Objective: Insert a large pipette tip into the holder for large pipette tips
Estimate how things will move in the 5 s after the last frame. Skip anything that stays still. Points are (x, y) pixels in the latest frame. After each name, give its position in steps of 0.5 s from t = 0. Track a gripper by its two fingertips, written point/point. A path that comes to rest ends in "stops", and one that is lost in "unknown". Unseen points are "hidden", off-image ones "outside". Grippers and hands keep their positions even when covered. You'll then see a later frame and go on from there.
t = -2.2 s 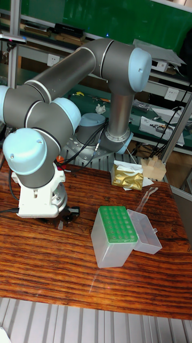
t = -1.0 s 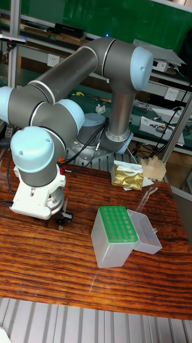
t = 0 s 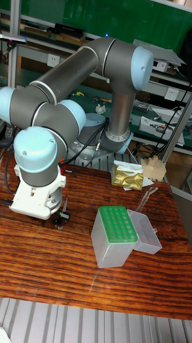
black two-finger gripper: (41, 221)/(56, 225) (44, 218)/(60, 222) (48, 217)/(65, 221) (53, 219)/(70, 224) (54, 219)/(71, 223) (54, 218)/(71, 223) (55, 218)/(72, 223) (55, 217)/(71, 221) (54, 215)/(70, 219) (55, 214)/(71, 219) (56, 215)/(71, 219)

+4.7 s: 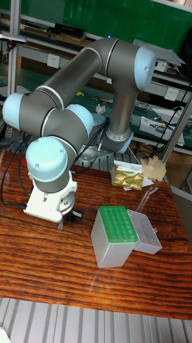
black two-finger gripper: (56, 215)/(72, 219) (55, 215)/(71, 219) (55, 215)/(70, 220) (55, 216)/(69, 220) (55, 216)/(69, 220) (56, 217)/(67, 220) (58, 219)/(64, 220) (58, 219)/(64, 221) (58, 220)/(64, 222) (59, 217)/(65, 219) (58, 214)/(65, 216)

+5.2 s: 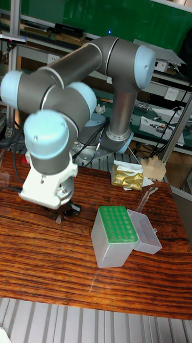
large translucent pipette tip: (62, 210) (56, 208) (49, 207) (43, 204) (36, 200) (28, 200) (22, 210) (28, 214) (34, 219) (36, 221) (36, 221)
black two-finger gripper: (58, 213)/(64, 215) (50, 212)/(57, 214) (43, 211)/(50, 213) (37, 208)/(44, 210) (29, 204)/(37, 205) (21, 202)/(29, 204) (15, 210)/(24, 212) (22, 215)/(30, 217) (29, 220)/(37, 221) (30, 222)/(39, 223) (31, 223)/(40, 224)

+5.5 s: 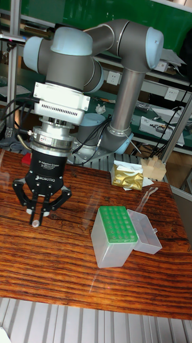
large translucent pipette tip: (36, 222) (44, 222) (51, 222) (50, 222) (49, 221) (47, 220) (54, 211) (66, 198) (79, 184) (98, 190) (104, 193)
black two-finger gripper: (31, 224)/(40, 225) (39, 224)/(48, 225) (48, 224)/(56, 225) (47, 224)/(56, 225) (47, 223)/(55, 223) (46, 222)/(54, 222) (53, 213)/(62, 213) (66, 199)/(74, 199) (78, 185)/(87, 185) (97, 191)/(106, 192) (104, 194)/(112, 195)

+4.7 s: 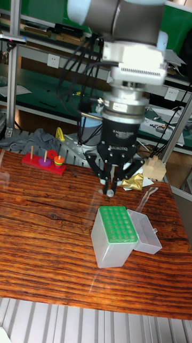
large translucent pipette tip: (106, 192) (103, 194) (102, 198) (103, 206) (98, 203) (87, 194) (83, 188) (103, 194) (123, 199) (131, 197) (135, 197)
black two-finger gripper: (105, 193)/(113, 194) (103, 195)/(111, 196) (103, 198)/(111, 199) (105, 203)/(114, 205) (100, 201)/(109, 203) (90, 194)/(99, 196) (86, 188)/(94, 191) (105, 192)/(114, 193) (124, 195)/(133, 196) (131, 191)/(141, 192) (135, 190)/(145, 190)

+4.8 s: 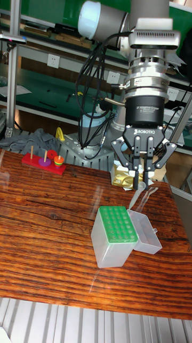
large translucent pipette tip: (136, 196) (134, 199) (131, 201) (128, 202) (125, 203) (121, 203) (122, 206) (123, 208) (124, 210) (127, 216) (127, 219)
black two-finger gripper: (136, 189)/(146, 190) (133, 190)/(143, 191) (131, 192)/(140, 192) (128, 193)/(137, 193) (124, 194)/(133, 194) (121, 194)/(130, 195) (122, 196)/(131, 196) (123, 198)/(132, 198) (123, 199)/(132, 200) (127, 205)/(136, 206) (127, 209)/(136, 210)

